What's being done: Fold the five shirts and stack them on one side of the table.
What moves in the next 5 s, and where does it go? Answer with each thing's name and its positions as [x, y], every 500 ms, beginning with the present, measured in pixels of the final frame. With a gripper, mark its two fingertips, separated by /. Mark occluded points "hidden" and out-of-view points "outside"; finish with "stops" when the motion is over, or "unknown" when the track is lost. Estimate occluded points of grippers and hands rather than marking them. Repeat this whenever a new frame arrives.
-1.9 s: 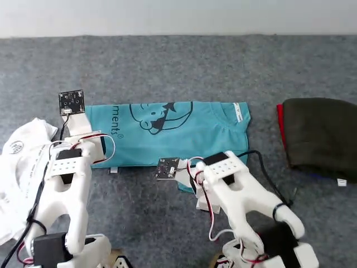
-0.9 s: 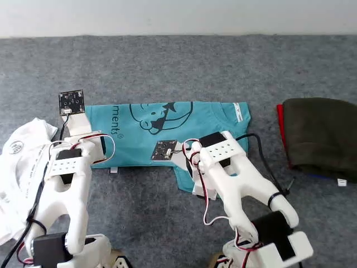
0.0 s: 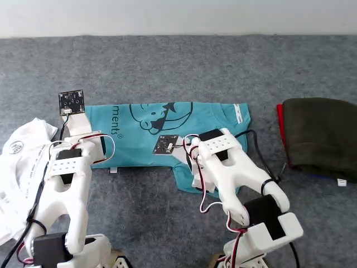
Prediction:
teal printed T-shirt: [170, 139] [170, 138] [168, 137] [165, 133] stops
left gripper: [91, 155]/[102, 154] [91, 155]/[102, 154] [91, 155]/[102, 154] [91, 155]/[102, 154] [91, 155]/[102, 154] [91, 155]/[102, 154] [91, 155]/[102, 154] [90, 149]/[101, 147] [77, 136]/[94, 132] [79, 138]/[95, 134] [85, 143]/[98, 141]
right gripper: [211, 187]/[210, 191] [210, 173]/[209, 177] [208, 157]/[206, 161] [202, 135]/[201, 139] [207, 123]/[205, 126] [210, 124]/[205, 132] [193, 127]/[186, 137] [193, 115]/[187, 124] [197, 112]/[190, 120] stops

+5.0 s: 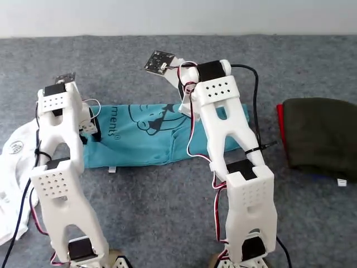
teal printed T-shirt: [163, 133] [158, 133] [154, 133] [164, 132] [182, 131] [195, 130] stops
left gripper: [85, 143]/[98, 141] [82, 135]/[92, 133] [80, 126]/[85, 126] [119, 110]/[123, 110] [176, 106]/[181, 106] [214, 106]/[223, 107] [188, 94]/[203, 94] [126, 77]/[142, 73] [129, 98]/[144, 94] [143, 112]/[158, 109] [152, 112]/[166, 109]
right gripper: [198, 112]/[191, 120] [204, 104]/[197, 113] [211, 97]/[203, 106] [216, 85]/[207, 95] [253, 76]/[243, 85] [281, 72]/[270, 81] [276, 76]/[265, 85] [233, 98]/[223, 107] [223, 105]/[215, 113] [230, 105]/[222, 111] [238, 104]/[230, 111]

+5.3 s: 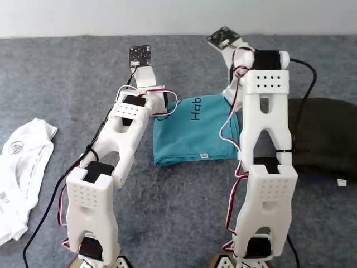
teal printed T-shirt: [195, 129] [195, 129] [195, 129] [195, 129] [196, 130] [198, 131] [206, 133] [206, 132] [204, 132] stops
left gripper: [152, 112]/[166, 109] [152, 111]/[166, 108] [152, 111]/[166, 108] [152, 111]/[166, 108] [152, 111]/[166, 108] [152, 111]/[166, 108] [152, 111]/[166, 108] [153, 112]/[167, 109] [158, 113]/[171, 111] [160, 114]/[172, 111] [149, 109]/[159, 105]
right gripper: [243, 99]/[234, 108] [236, 131]/[226, 139] [239, 143]/[229, 151] [234, 142]/[224, 149] [233, 143]/[223, 149] [232, 136]/[222, 142] [240, 145]/[231, 151] [233, 124]/[223, 132] [249, 131]/[239, 139] [260, 137]/[247, 144] [250, 141]/[224, 143]

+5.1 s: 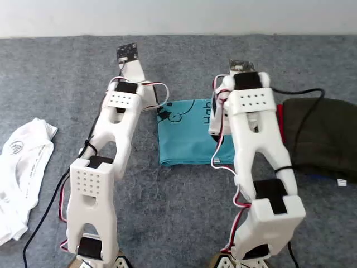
teal printed T-shirt: [202, 132] [202, 132] [201, 131] [200, 127] [233, 117] [274, 105] [229, 93] [186, 112] [203, 119] stops
left gripper: [146, 108]/[157, 103] [131, 104]/[141, 98] [131, 104]/[141, 98] [131, 104]/[141, 98] [131, 104]/[141, 98] [131, 104]/[141, 98] [114, 102]/[124, 95] [68, 100]/[79, 93] [138, 98]/[153, 94] [150, 104]/[163, 98] [162, 109]/[173, 102]
right gripper: [248, 141]/[220, 143] [243, 154]/[208, 149] [229, 151]/[218, 150] [232, 142]/[227, 142] [264, 127]/[258, 126] [302, 111]/[296, 110] [252, 98]/[247, 98] [211, 112]/[205, 113] [233, 128]/[228, 128] stops

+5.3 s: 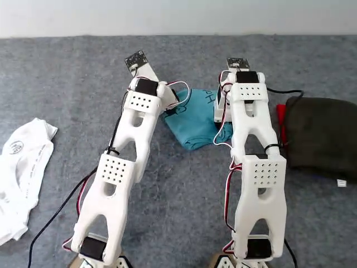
teal printed T-shirt: [205, 118] [205, 118] [207, 117] [221, 115] [266, 105] [318, 97] [334, 119] [347, 137] stops
left gripper: [168, 113]/[179, 104] [168, 113]/[177, 104] [175, 108]/[181, 102] [196, 101]/[201, 99] [239, 83]/[243, 83] [280, 62]/[284, 64] [280, 67]/[288, 68] [269, 74]/[281, 75] [212, 90]/[225, 92] [176, 100]/[189, 102] [171, 100]/[185, 101]
right gripper: [233, 127]/[228, 127] [233, 127]/[228, 127] [233, 127]/[228, 127] [243, 118]/[238, 118] [291, 110]/[286, 110] [347, 108]/[341, 106] outside outside outside [334, 135]/[322, 135] [333, 135]/[321, 135]

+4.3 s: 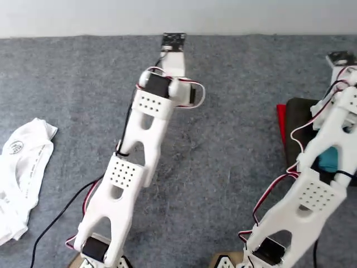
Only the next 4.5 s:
left gripper: [178, 100]/[192, 102] [171, 100]/[185, 101] stops

